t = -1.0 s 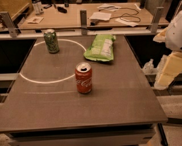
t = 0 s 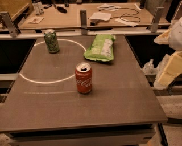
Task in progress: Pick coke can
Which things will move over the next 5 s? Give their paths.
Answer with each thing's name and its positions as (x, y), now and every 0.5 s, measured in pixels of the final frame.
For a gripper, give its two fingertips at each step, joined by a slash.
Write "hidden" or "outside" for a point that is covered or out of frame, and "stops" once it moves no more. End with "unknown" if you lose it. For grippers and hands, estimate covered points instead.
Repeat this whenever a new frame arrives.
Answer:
robot gripper: (155, 41)/(156, 85) (153, 45)/(153, 86) (147, 51)/(147, 89) (135, 53)/(135, 90) (120, 53)/(115, 91) (118, 58)/(112, 95) (113, 64)/(106, 103) (107, 71)/(100, 109) (104, 74)/(96, 112) (102, 72)/(93, 105) (100, 68)/(89, 98)

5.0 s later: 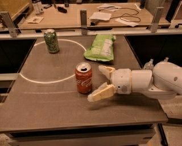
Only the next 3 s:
red Coca-Cola can: (84, 78) (84, 78) (84, 78) (82, 77) (79, 72) (77, 65) (75, 58)
robot gripper: (100, 68)/(89, 98) (95, 65)/(82, 95) (88, 64)/(74, 93) (79, 66)/(68, 87) (75, 63)/(65, 80) (73, 56)/(63, 73) (72, 50)/(61, 66)

